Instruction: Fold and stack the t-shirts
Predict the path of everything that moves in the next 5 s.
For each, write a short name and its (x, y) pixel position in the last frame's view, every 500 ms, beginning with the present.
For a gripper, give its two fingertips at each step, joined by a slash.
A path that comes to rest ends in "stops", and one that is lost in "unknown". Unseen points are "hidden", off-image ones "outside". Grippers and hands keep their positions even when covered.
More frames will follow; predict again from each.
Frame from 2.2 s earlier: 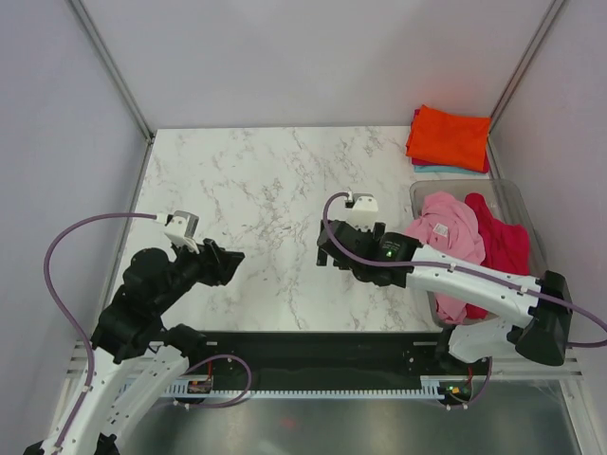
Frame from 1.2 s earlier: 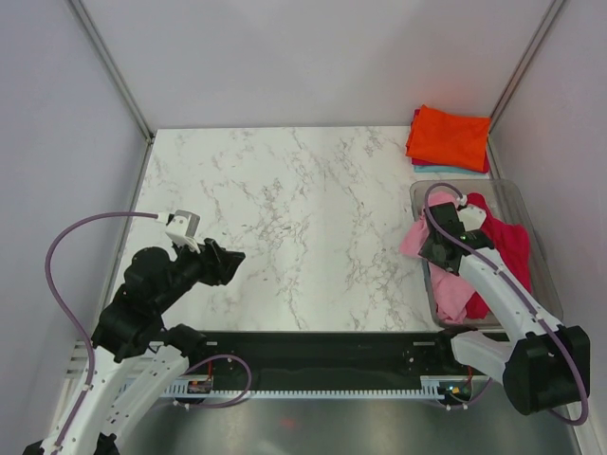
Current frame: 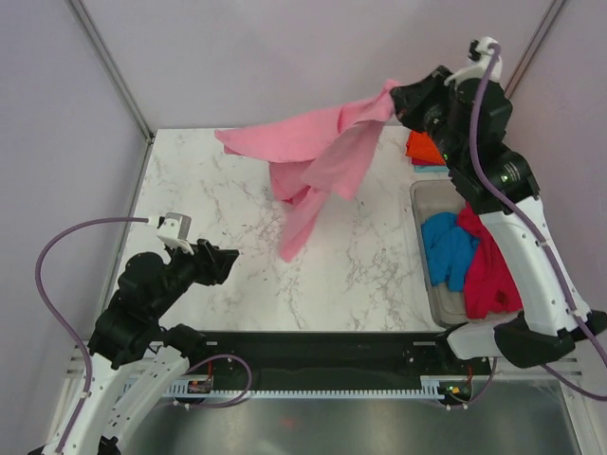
pink t-shirt: (315, 155) (334, 220) (338, 221) (338, 221) (338, 221) (338, 221) (338, 221) (336, 221) (305, 209) (267, 207) (278, 233)
robot's left gripper: (219, 246)/(237, 249) (227, 246)/(245, 247) (229, 242)/(248, 242) (222, 241)/(241, 240) (221, 240)/(242, 239) (223, 217)/(240, 209) (244, 197)/(252, 184) (257, 192)/(257, 192) (220, 145)/(220, 145) (88, 170)/(88, 170) (149, 87)/(149, 87)
robot's right gripper: (393, 90)/(395, 91) (395, 223)/(421, 240) (327, 254)/(355, 255) (307, 260)/(335, 257) (315, 256)/(323, 255) (346, 263)/(346, 263) (341, 260)/(341, 260) (339, 261)/(339, 261) (339, 227)/(339, 227) (430, 156)/(430, 156) (396, 43)/(396, 43)

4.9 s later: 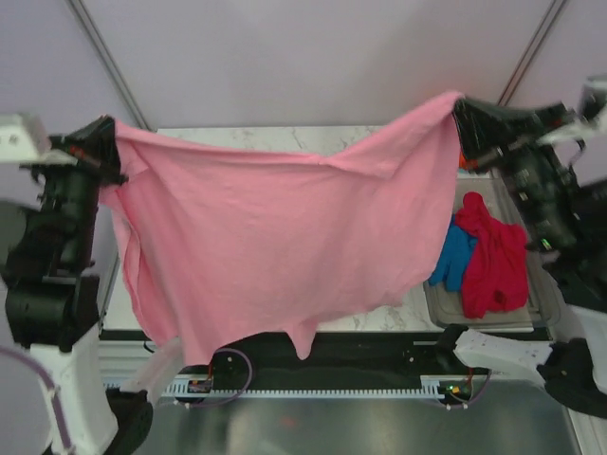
pink t-shirt: (280, 229) (274, 242) (264, 248) (264, 248) (276, 237) (289, 224) (290, 218) (287, 213) stops
robot's left gripper: (110, 114)/(110, 114) (186, 173)/(206, 163) (178, 187)/(201, 175) (176, 222)/(198, 207) (177, 204)/(197, 192) (187, 186)/(209, 177) (191, 169)/(212, 161) (184, 176)/(208, 165) (159, 273)/(179, 251) (160, 281)/(168, 259) (163, 274)/(167, 256)
robot's right gripper: (447, 94)/(447, 94) (336, 139)/(364, 134) (325, 141)/(357, 138) (277, 187)/(301, 187) (320, 155)/(342, 163) (334, 140)/(355, 149) (331, 142)/(352, 149) (330, 155)/(353, 159) (324, 235)/(353, 234) (339, 257)/(367, 255) (351, 274)/(380, 273)

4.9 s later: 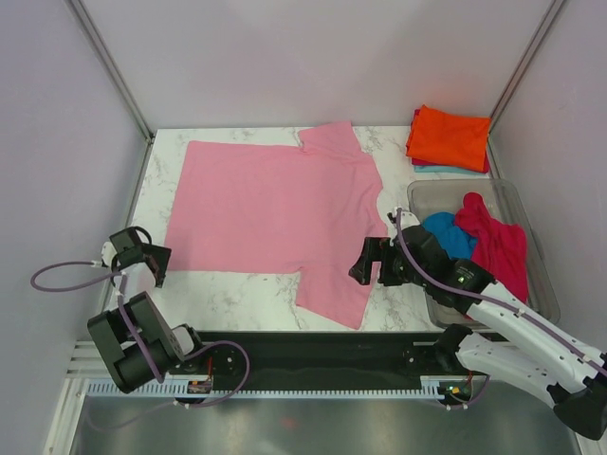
pink t-shirt: (285, 213) (285, 213) (285, 213) (284, 213) (282, 207) (279, 199) (280, 193) stops
robot's left gripper: (162, 274)/(167, 256) (166, 259)/(166, 259) (170, 256)/(170, 256) (170, 256)/(170, 256) (155, 230)/(155, 230) (167, 230)/(167, 230) (170, 211)/(170, 211) (173, 204)/(173, 204) (173, 205)/(177, 201) (169, 200)/(184, 188) (210, 255)/(225, 247)
robot's right gripper: (350, 272)/(378, 271) (360, 291)/(389, 293) (353, 326)/(377, 328) (349, 323)/(354, 323) (352, 294)/(352, 294) (359, 221)/(359, 221) (367, 192)/(367, 192) (372, 177)/(372, 177) (366, 171)/(379, 174) (353, 173)/(372, 177) (331, 216)/(346, 219)

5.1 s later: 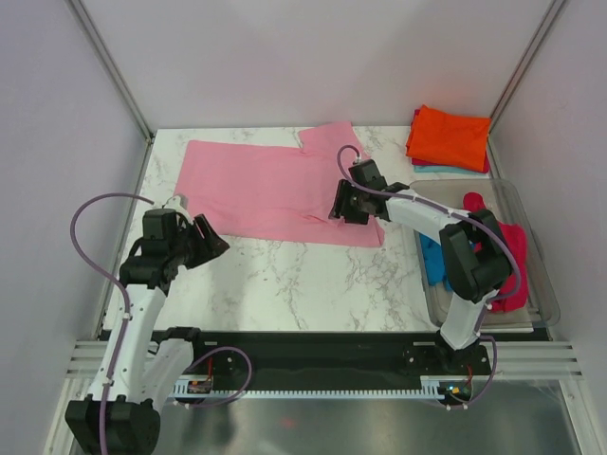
pink t-shirt: (282, 190) (282, 190) (282, 190) (282, 190) (282, 190) (282, 190) (282, 190) (282, 190) (282, 191) (282, 201) (287, 212)
robot's left gripper: (211, 253)/(227, 245) (217, 252)/(232, 245) (218, 251)/(233, 244) (218, 251)/(233, 244) (211, 251)/(229, 243) (182, 245)/(198, 231) (163, 242)/(177, 227) (166, 232)/(176, 220) (172, 224)/(172, 224) (161, 245)/(161, 245) (161, 262)/(169, 247)
robot's right gripper: (331, 216)/(346, 220) (329, 218)/(343, 221) (333, 214)/(336, 215) (307, 177)/(325, 181) (347, 212)/(370, 216) (367, 250)/(389, 253) (370, 239)/(382, 242) (367, 237)/(378, 240) (373, 241)/(373, 241) (385, 250)/(385, 250) (388, 256)/(409, 265)

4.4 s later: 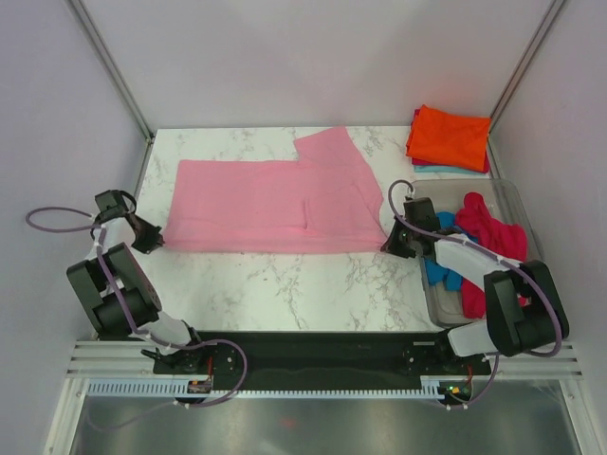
pink t-shirt: (282, 200) (286, 210) (291, 221) stops
robot's left gripper: (161, 243)/(161, 243) (162, 260)/(169, 248) (172, 263)/(185, 242) (199, 254)/(214, 241) (204, 253)/(219, 242) (202, 251)/(218, 241) (198, 244)/(215, 232) (175, 172)/(190, 161) (170, 185)/(181, 176) (176, 184)/(188, 175) (180, 182)/(189, 176)
robot's right gripper: (384, 250)/(384, 250) (388, 257)/(407, 264) (376, 203)/(402, 213) (334, 130)/(358, 133) (343, 133)/(363, 138) (335, 138)/(347, 141) (344, 143)/(344, 143) (342, 145)/(342, 145) stops

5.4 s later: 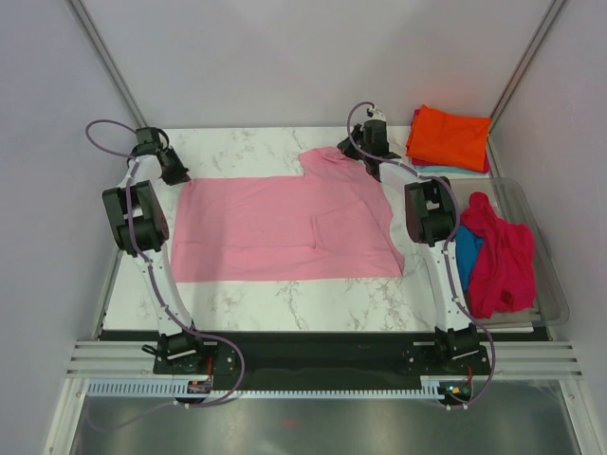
pink t-shirt: (292, 223) (292, 223) (291, 224) (289, 234) (287, 240) (287, 242) (287, 242) (287, 242) (278, 233) (294, 225) (323, 229)
robot's left gripper: (189, 179)/(190, 179) (188, 184)/(188, 184) (183, 184)/(183, 184) (181, 199)/(181, 199) (173, 207)/(173, 207) (172, 218)/(172, 218) (152, 220)/(175, 205) (203, 211)/(227, 203) (227, 229)/(251, 224) (271, 257)/(289, 248) (311, 281)/(330, 271)
robot's right gripper: (340, 146)/(340, 146) (339, 148)/(339, 148) (343, 154)/(343, 154) (360, 179)/(360, 179) (373, 206)/(373, 206) (383, 226)/(383, 226) (389, 241)/(407, 248) (352, 236)/(371, 243) (335, 203)/(351, 214) (315, 144)/(329, 153) (306, 142)/(319, 150)

